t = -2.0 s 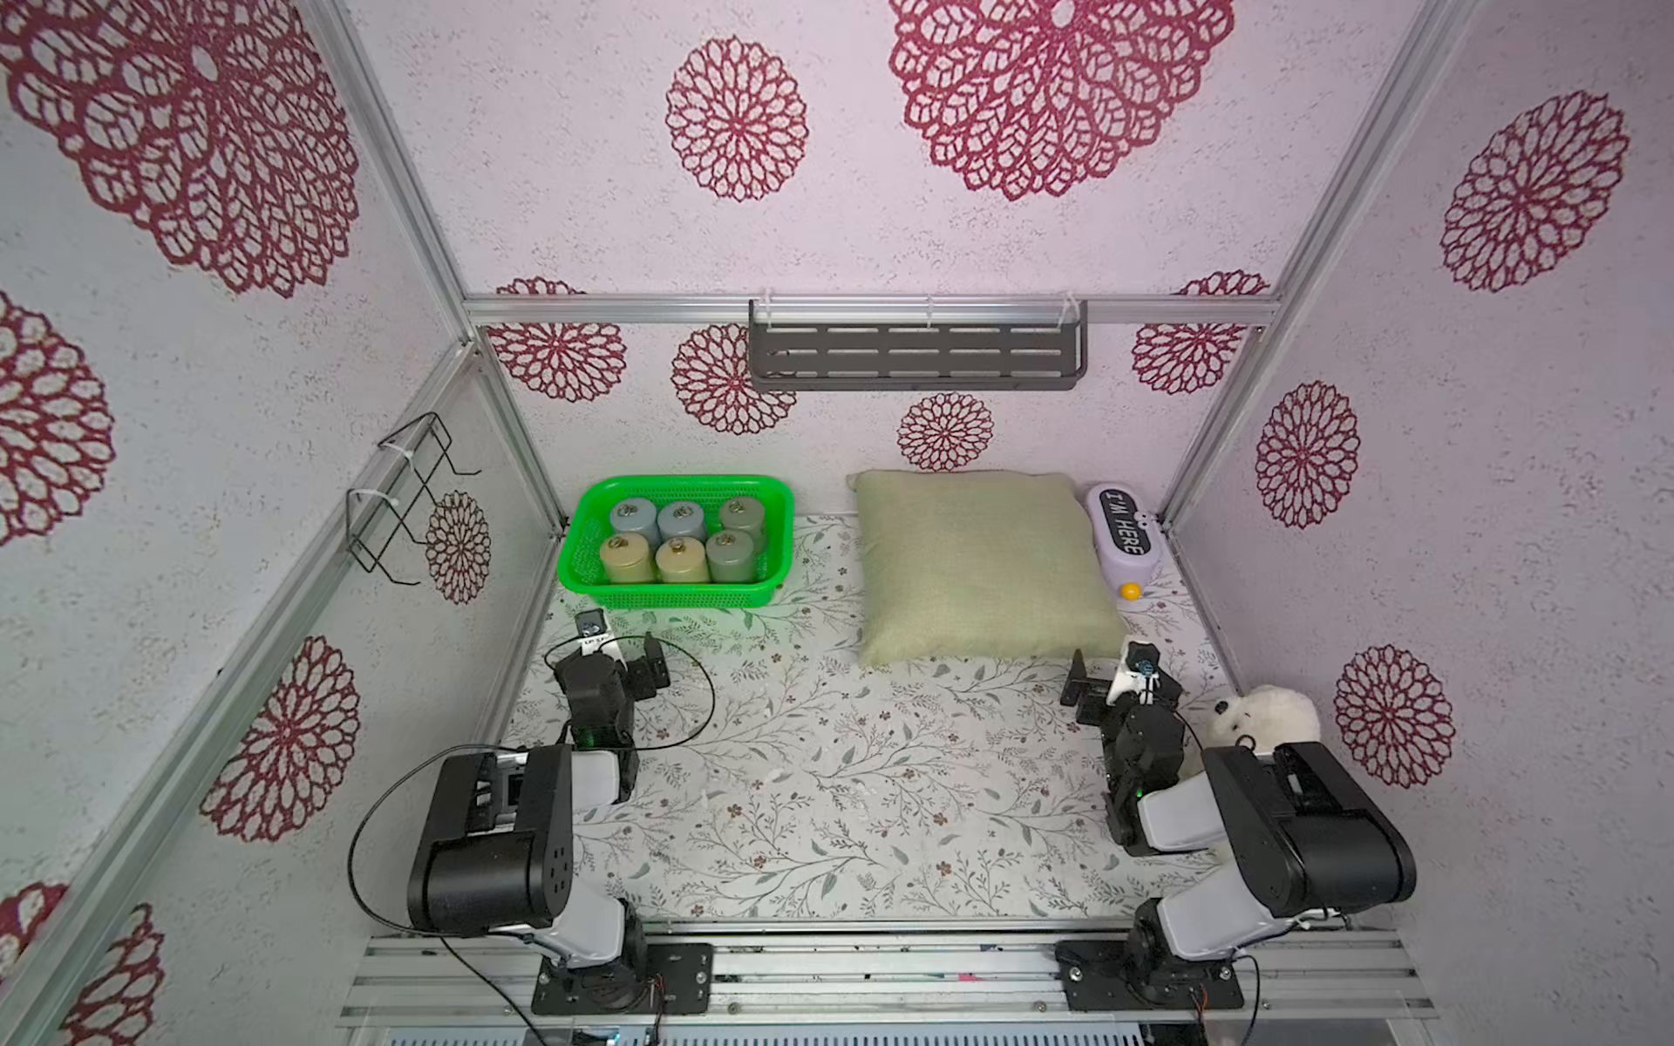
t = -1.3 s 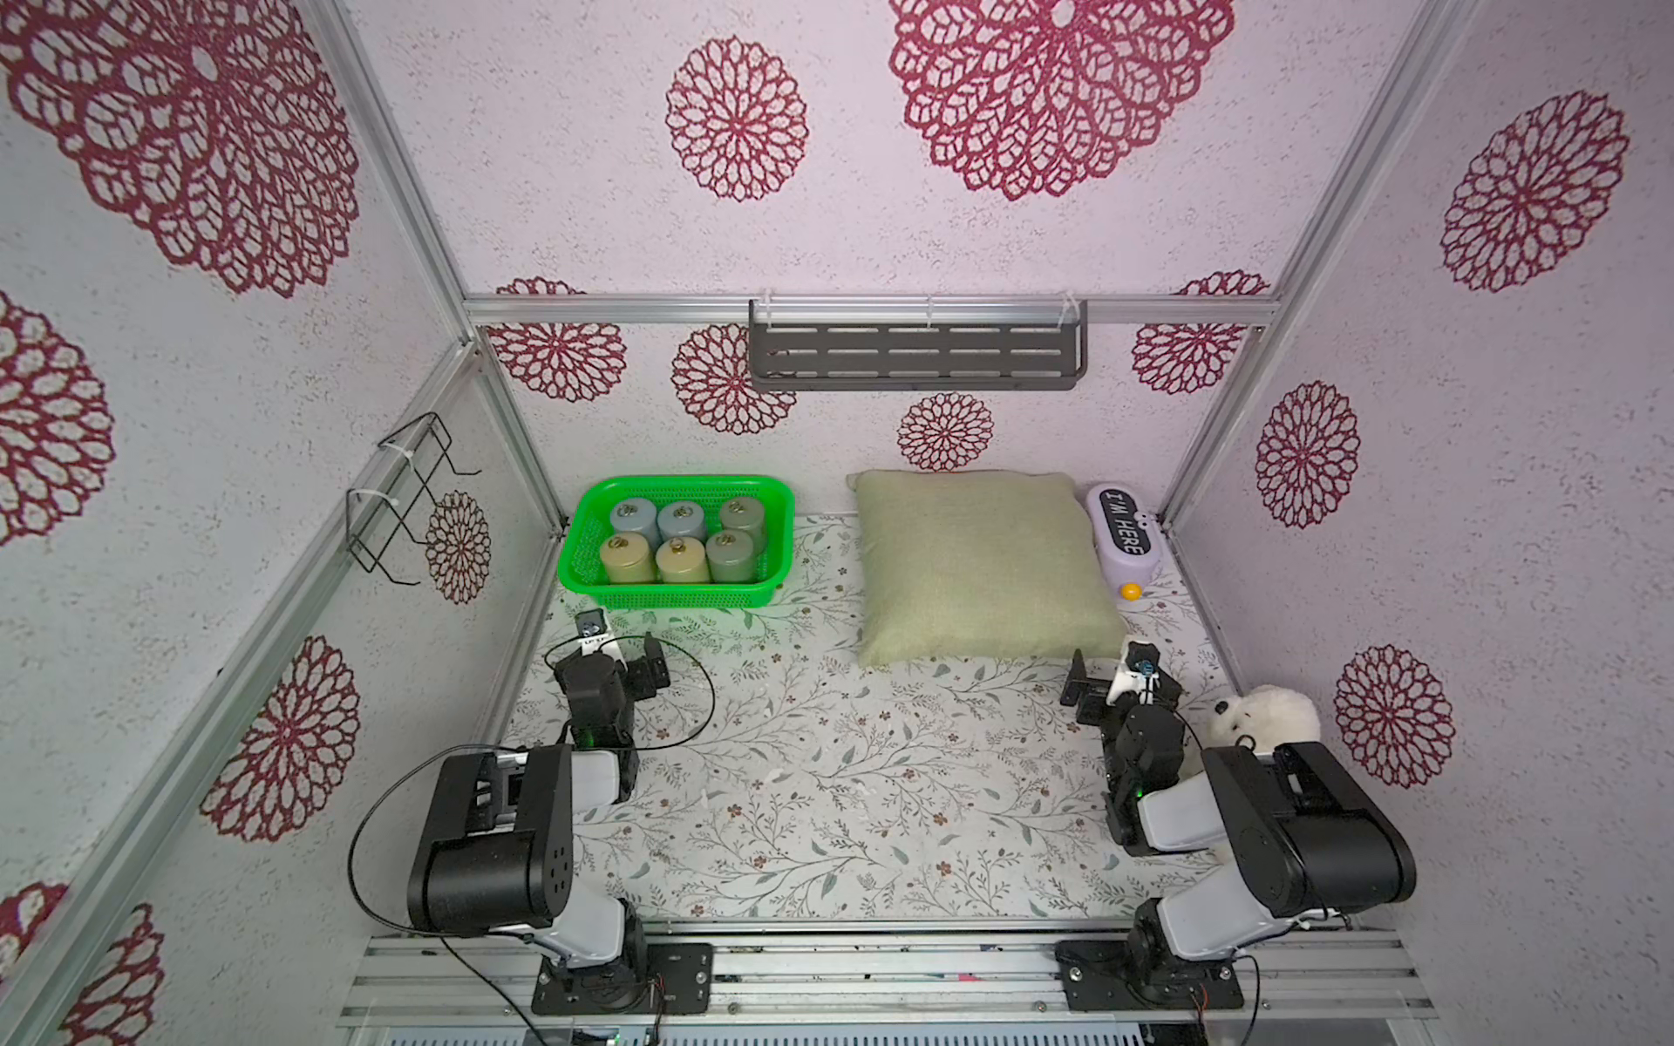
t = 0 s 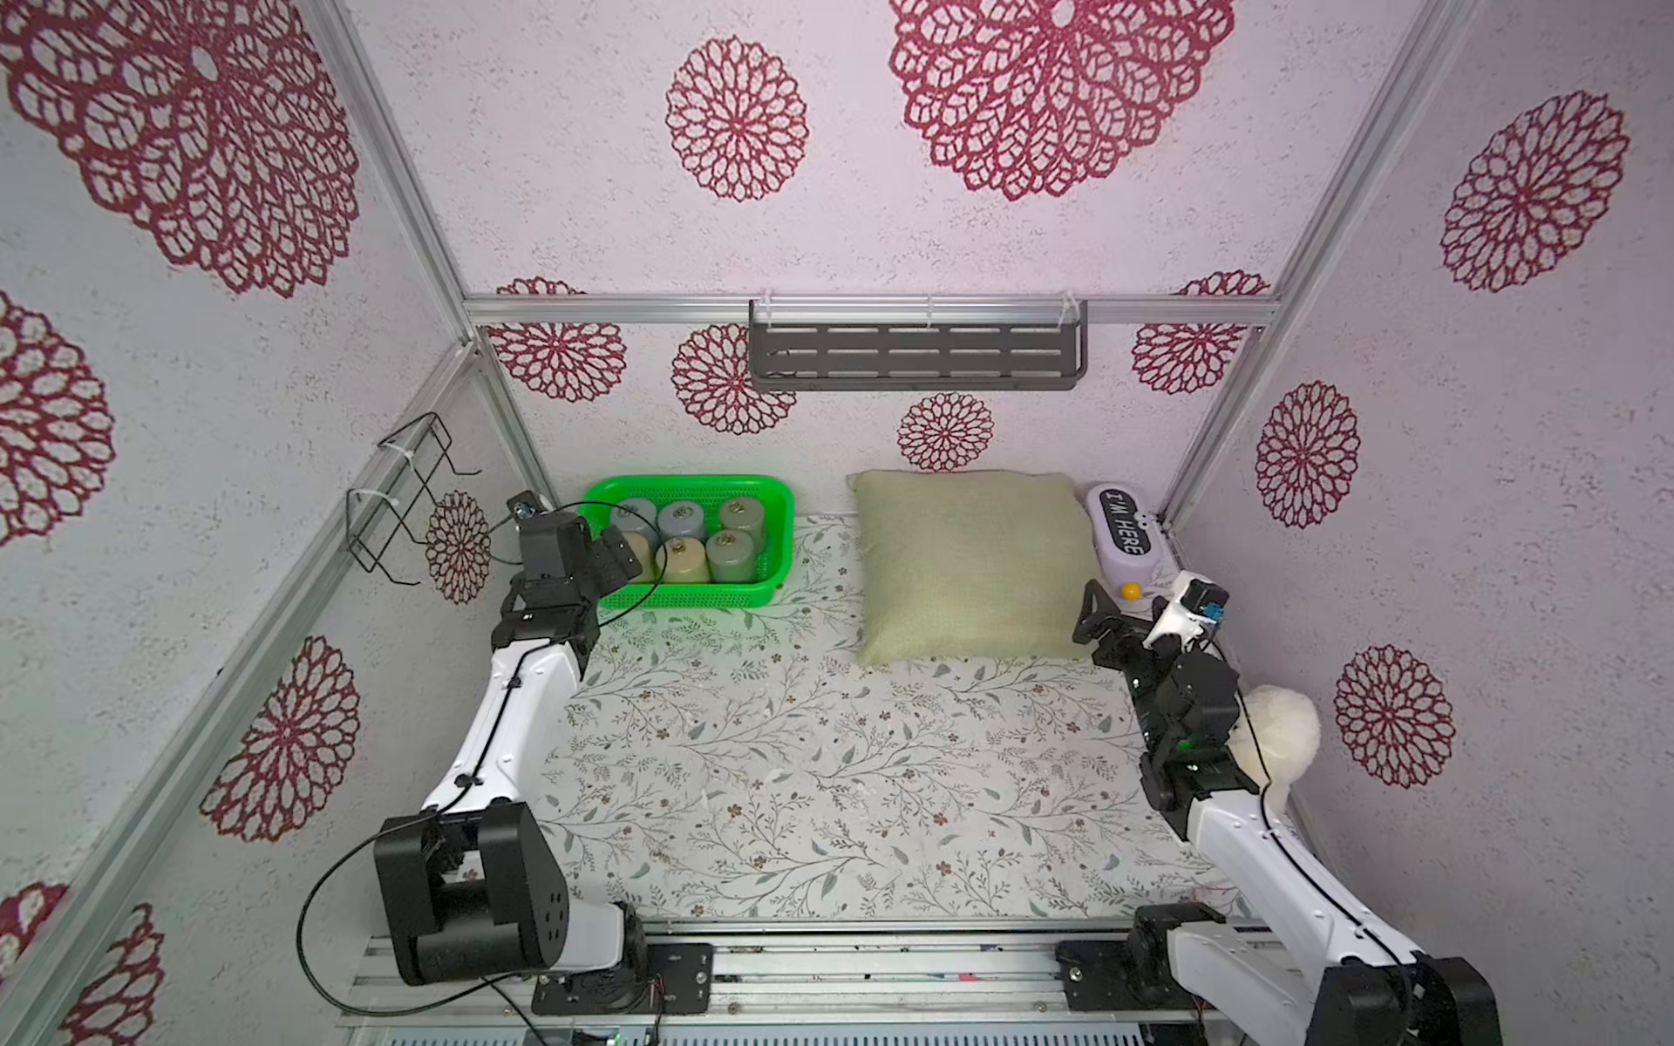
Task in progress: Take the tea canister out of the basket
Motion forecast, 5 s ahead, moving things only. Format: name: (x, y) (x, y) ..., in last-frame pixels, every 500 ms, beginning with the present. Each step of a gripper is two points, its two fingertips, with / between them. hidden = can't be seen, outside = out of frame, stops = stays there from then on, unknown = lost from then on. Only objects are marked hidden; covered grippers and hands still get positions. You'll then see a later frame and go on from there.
green plastic basket: (677, 539) (677, 539) (677, 539) (677, 539) (673, 541) (653, 588) (671, 667) (694, 676) (698, 677) (698, 677) (724, 699)
blue-grey tea canister: (633, 520) hidden (633, 520) (633, 520) (633, 520) (616, 564) (619, 652) (639, 660) (643, 662) (643, 662) (665, 679)
blue-grey tea canister: (680, 523) hidden (680, 523) (680, 523) (680, 523) (665, 569) (674, 649) (694, 657) (698, 659) (698, 659) (722, 678)
grey-green tea canister: (743, 518) (743, 518) hidden hidden (738, 520) (725, 569) (744, 633) (765, 642) (769, 643) (769, 643) (792, 665)
yellow tea canister: (625, 557) hidden (625, 557) (625, 557) (625, 557) (603, 606) (616, 699) (637, 707) (641, 709) (641, 709) (662, 732)
yellow tea canister: (680, 560) (680, 560) (680, 560) (680, 560) (678, 562) (658, 614) (679, 696) (704, 707) (709, 709) (709, 709) (732, 734)
grey-green tea canister: (732, 554) (732, 554) hidden hidden hidden hidden hidden hidden (766, 698) (766, 698) (790, 722)
robot's left gripper: (550, 574)/(613, 540) (654, 547)/(715, 528) (728, 565)/(774, 559) (751, 559)/(795, 555) (775, 566)/(788, 566) (765, 622)/(779, 622) (806, 695)/(821, 693) (808, 694)/(875, 683) (696, 705)/(768, 682) (646, 734)/(715, 702) (639, 740)/(708, 708)
robot's right gripper: (1089, 584)/(1154, 600) (1043, 599)/(1099, 614) (1007, 620)/(1065, 630) (990, 625)/(1048, 632) (982, 626)/(1040, 631) (981, 625)/(1039, 628) (977, 627)/(1034, 629) (947, 648)/(1005, 648) (845, 652)/(883, 644) (815, 662)/(833, 659) (836, 681)/(849, 681)

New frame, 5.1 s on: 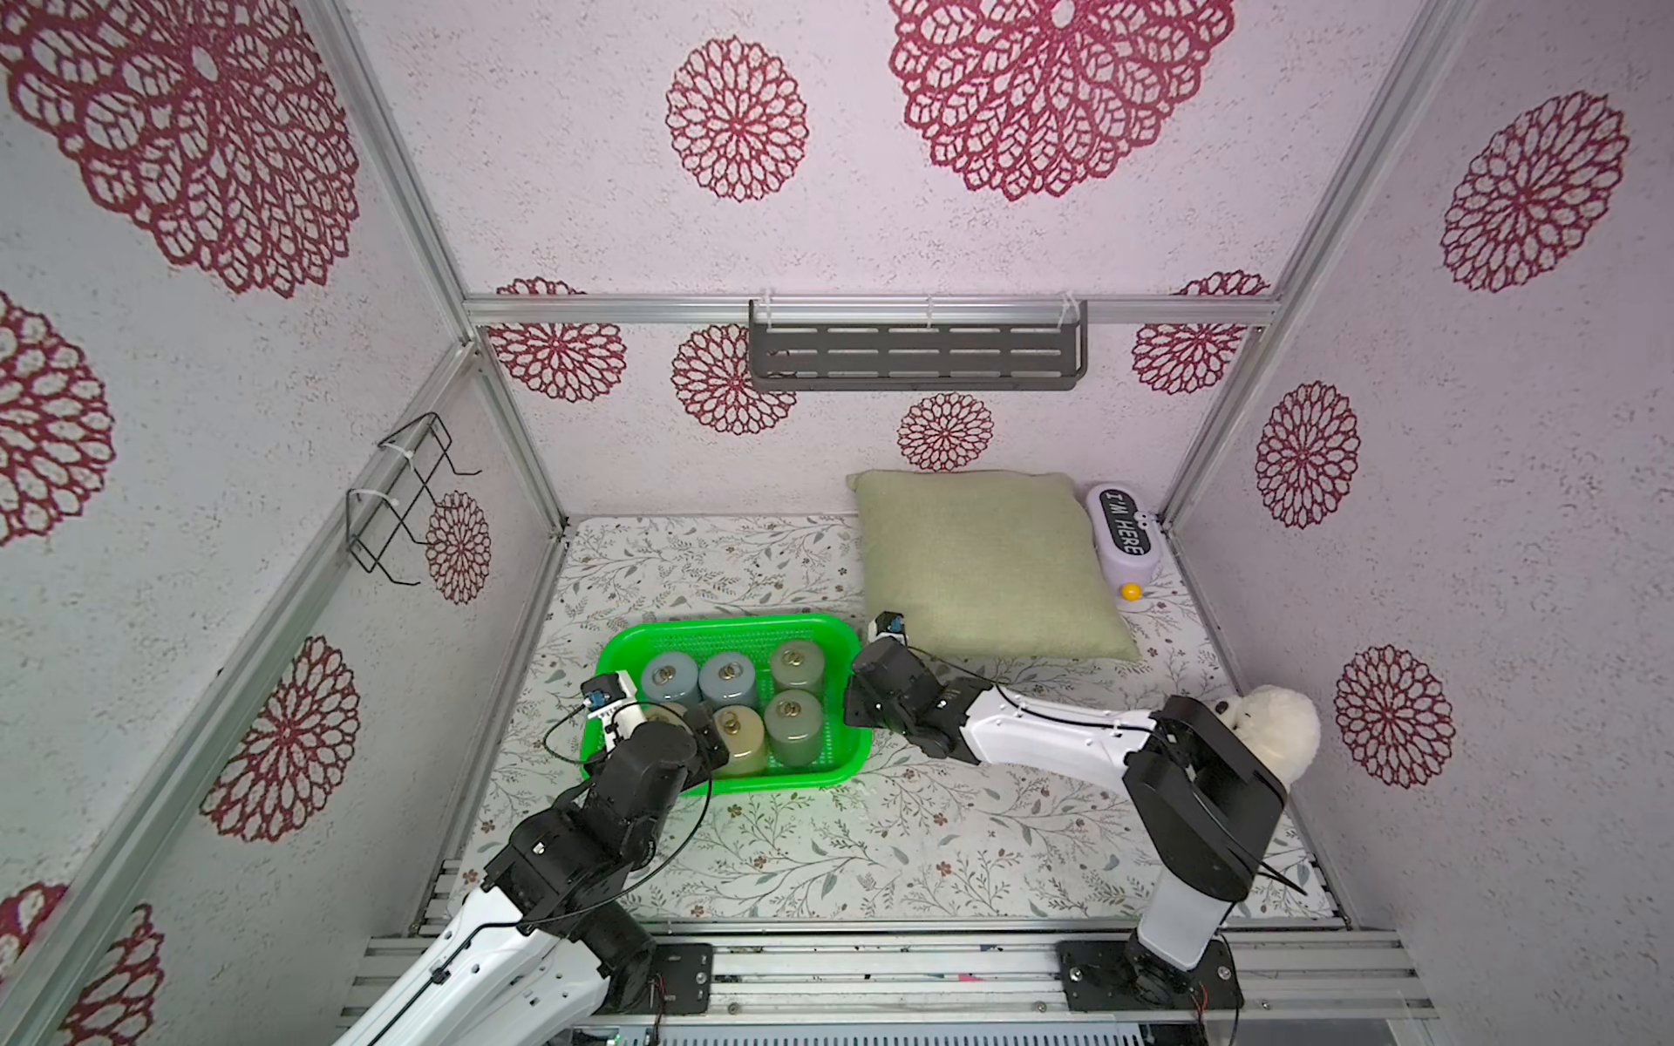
green plastic basket: (730, 703) (793, 729) (855, 725) (874, 717) stops
blue-grey tea canister: (670, 683) (728, 702) (791, 696) (808, 688) stops
blue-grey tea canister: (727, 683) (786, 705) (849, 699) (866, 693) stops
grey-green tea canister: (798, 669) (859, 697) (920, 691) (936, 685) stops
yellow tea canister: (667, 737) (721, 766) (787, 756) (806, 748) stops
yellow tea canister: (738, 740) (792, 768) (857, 761) (876, 753) stops
grey-green tea canister: (795, 727) (852, 757) (918, 752) (936, 745) stops
robot's left gripper: (639, 739)/(708, 708) (647, 736)/(715, 706) (677, 730)/(744, 705) (698, 722)/(767, 702) (717, 695)/(788, 682) (745, 685)/(815, 682) (762, 693)/(828, 695) (772, 690)/(836, 694) (771, 696)/(834, 701) (776, 692)/(830, 696) (768, 674)/(826, 676)
robot's right gripper: (849, 691)/(861, 692) (913, 730)/(925, 732) (986, 715)/(998, 718) (994, 706)/(1020, 711) (978, 665)/(1040, 671) (950, 671)/(1005, 664) stops

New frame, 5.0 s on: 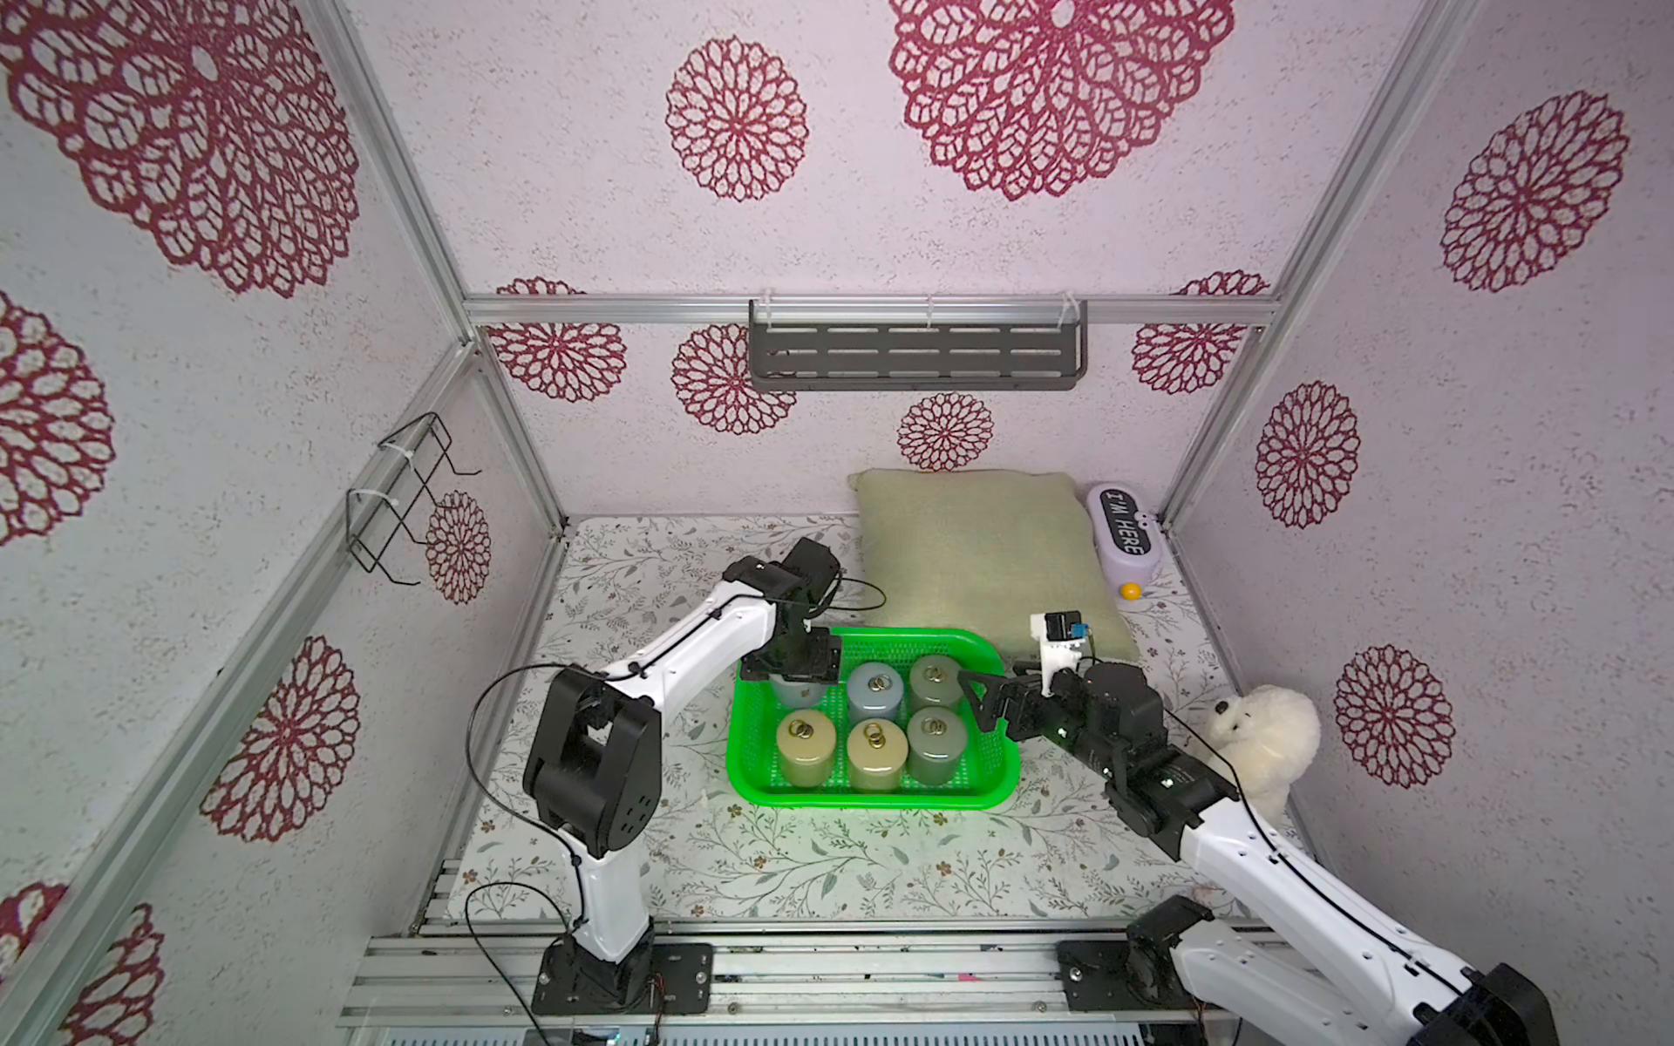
blue-grey tea canister: (798, 680) hidden hidden (651, 659) (683, 664) (687, 670) stops
robot's left gripper: (768, 674)/(826, 677) (737, 649)/(800, 648) (653, 655)/(718, 640) (619, 666)/(679, 643) (653, 670)/(706, 650) (667, 685)/(718, 665) (664, 688)/(722, 666) (650, 655)/(713, 630) (704, 675)/(771, 660) (743, 701)/(808, 691) (750, 695)/(815, 687)
robot's right gripper: (960, 675)/(1014, 667) (956, 684)/(1010, 675) (954, 682)/(1006, 673) (946, 689)/(996, 677) (938, 696)/(987, 681) (937, 696)/(987, 681) (938, 695)/(989, 680) (938, 694)/(990, 680) (935, 678)/(994, 668) (919, 672)/(982, 661) (914, 682)/(977, 667)

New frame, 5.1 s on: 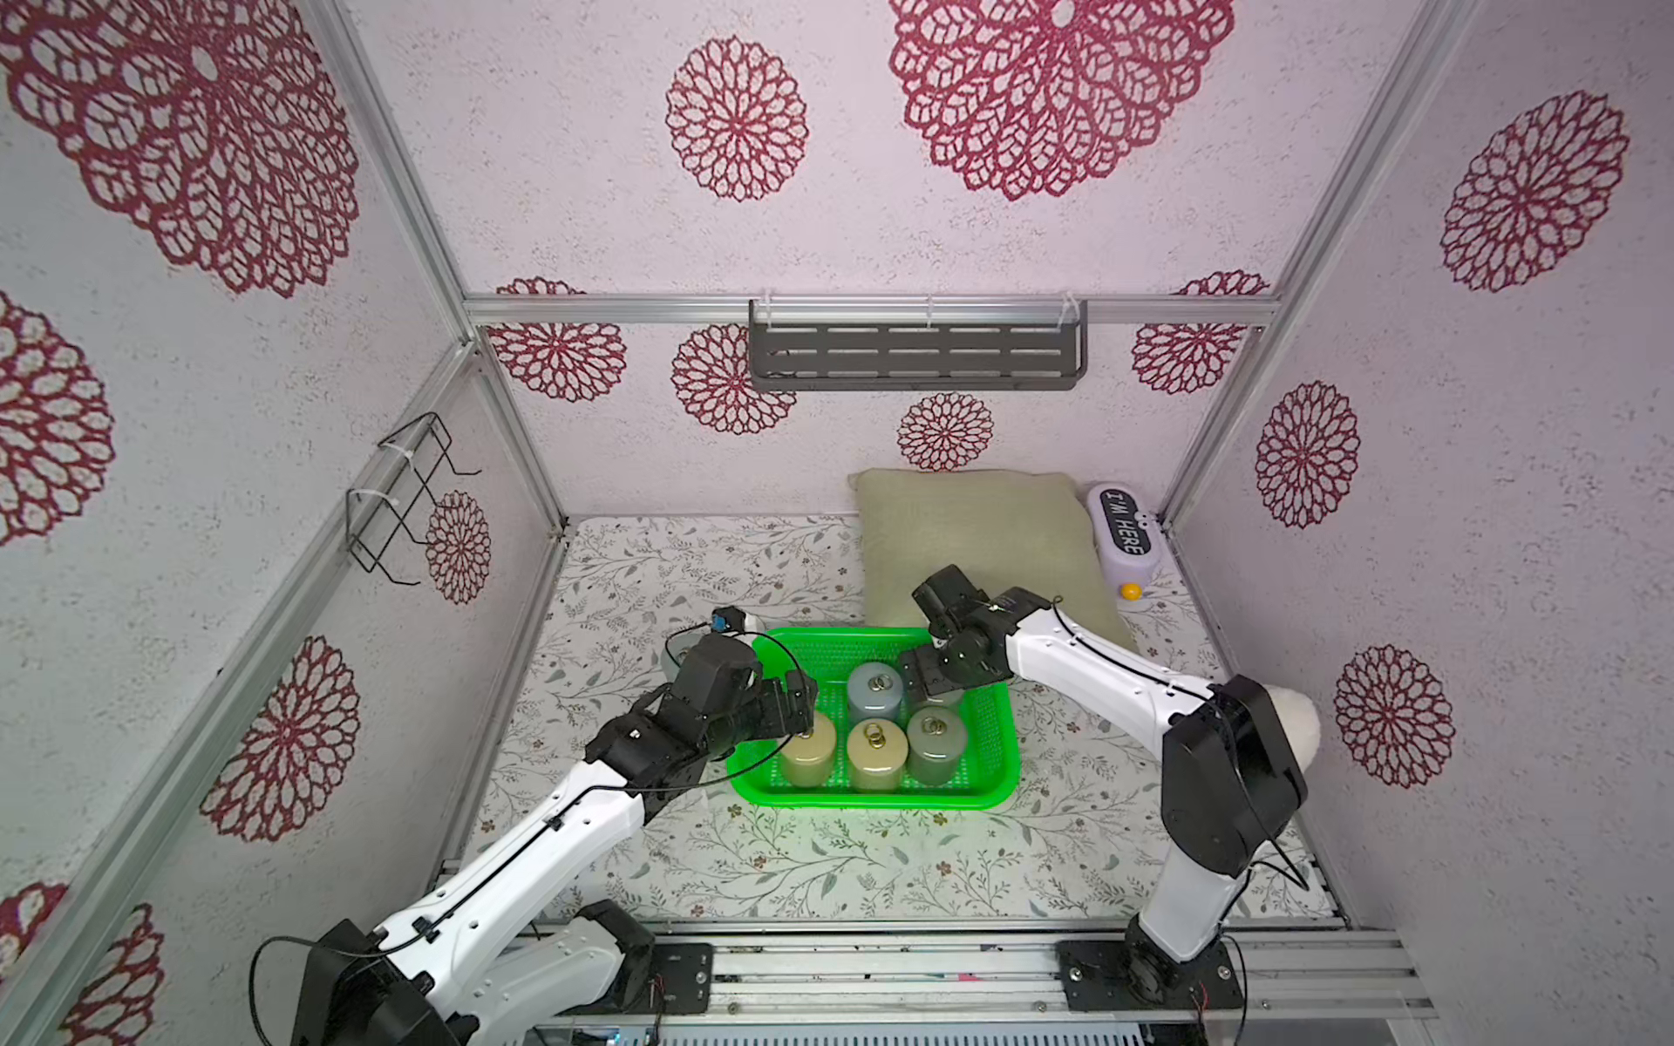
grey-green tea canister: (936, 685) (936, 685) (936, 685) (941, 678) (985, 654) (1031, 659) (1050, 698) stops
robot's right gripper: (913, 684)/(976, 669) (911, 698)/(969, 682) (909, 697)/(962, 682) (913, 691)/(967, 676) (945, 644)/(1005, 636) (1037, 650)/(1101, 657) (1032, 688)/(1090, 698) (1027, 690)/(1084, 700) (1025, 674)/(1090, 687) (1011, 638)/(1070, 654) (982, 656)/(1035, 665)

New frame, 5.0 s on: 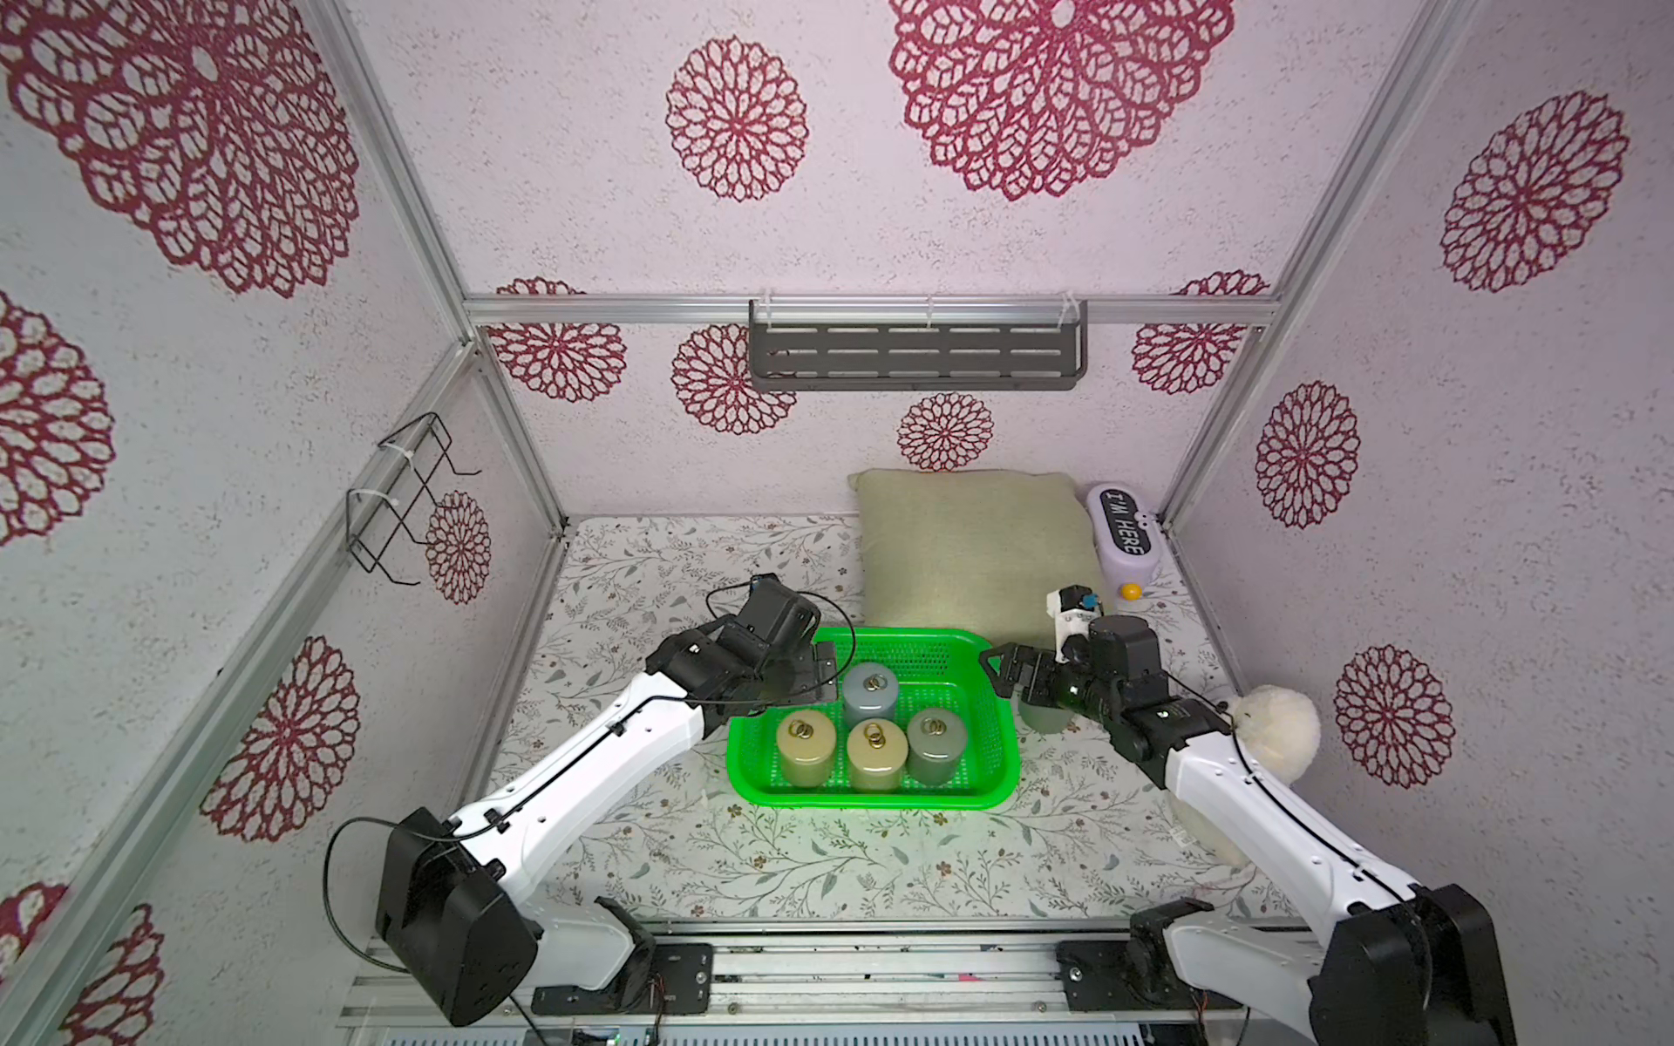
blue-grey tea canister: (868, 693) (868, 693) (868, 693) (868, 693) (868, 693) (868, 693) (863, 691) (822, 674) (779, 663) (702, 701) (685, 716)
robot's left gripper: (760, 678)/(830, 671) (790, 671)/(859, 671) (833, 678)/(899, 684) (841, 696)/(905, 706) (839, 702)/(902, 712) (840, 698)/(899, 706) (838, 696)/(893, 704) (813, 662)/(871, 668) (747, 656)/(811, 657) (668, 701)/(734, 692) (643, 726)/(705, 709)
robot's right gripper: (982, 656)/(1035, 665) (981, 665)/(1031, 671) (983, 662)/(1032, 668) (984, 661)/(1034, 666) (984, 661)/(1034, 666) (985, 660)/(1035, 665) (985, 660)/(1035, 665) (973, 668)/(1018, 667) (933, 696)/(967, 680) (886, 734)/(922, 712) (878, 734)/(915, 709)

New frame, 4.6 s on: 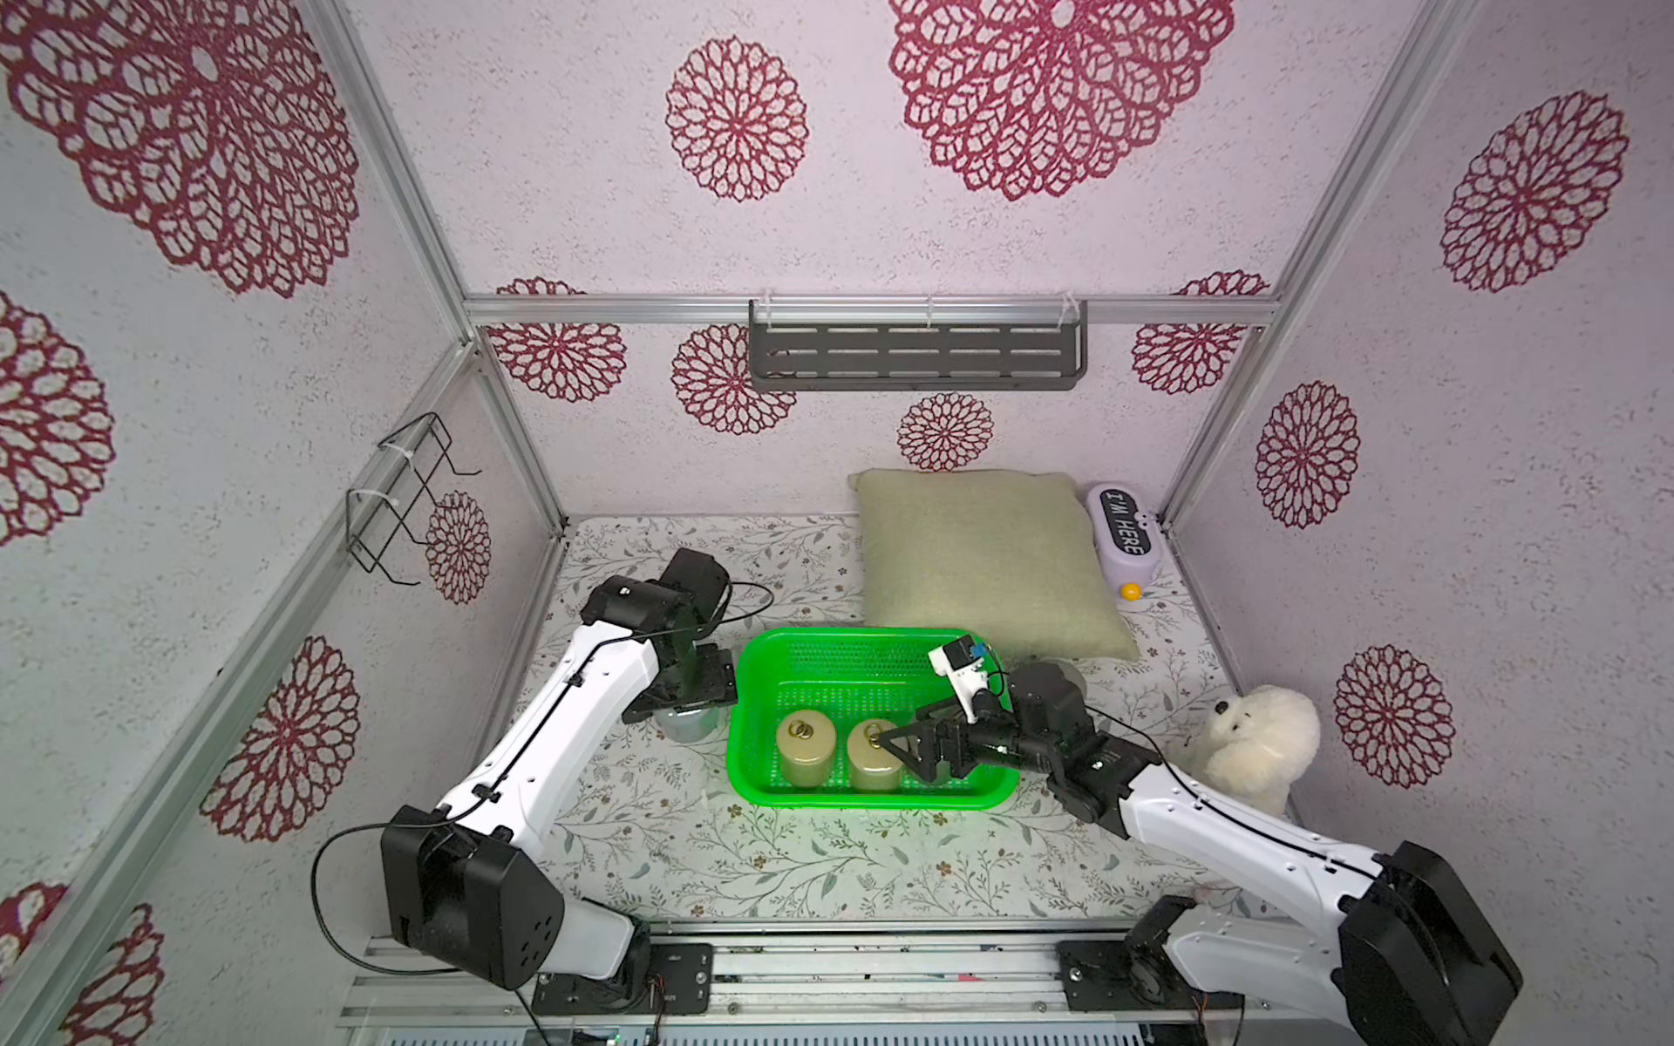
robot's left gripper: (652, 710)/(718, 697) (646, 727)/(707, 710) (657, 733)/(714, 716) (659, 736)/(716, 719) (654, 737)/(718, 716) (647, 702)/(715, 676) (719, 723)/(784, 707) (755, 731)/(818, 723) stops
robot's right gripper: (881, 738)/(917, 714) (878, 734)/(916, 709) (879, 732)/(917, 707) (879, 732)/(918, 707) (879, 731)/(919, 707) (885, 692)/(936, 673) (916, 697)/(979, 682) (932, 736)/(997, 718) (921, 750)/(984, 727) (906, 755)/(968, 730) (905, 764)/(965, 736)

